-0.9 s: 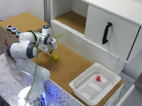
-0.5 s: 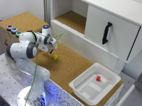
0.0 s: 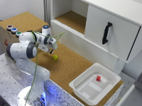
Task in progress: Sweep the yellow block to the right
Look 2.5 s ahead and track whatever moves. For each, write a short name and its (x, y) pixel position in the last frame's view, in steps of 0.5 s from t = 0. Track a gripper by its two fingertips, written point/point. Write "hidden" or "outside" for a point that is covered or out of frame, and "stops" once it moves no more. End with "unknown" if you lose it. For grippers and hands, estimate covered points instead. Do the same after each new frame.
yellow block: (55, 57) (55, 57) (55, 57) (55, 57) (56, 58) (59, 59)
gripper: (53, 50)/(47, 47) (53, 50)/(47, 47) (53, 51)/(47, 48) (52, 52)/(48, 50) (53, 53)/(53, 53) (58, 56)/(58, 56)

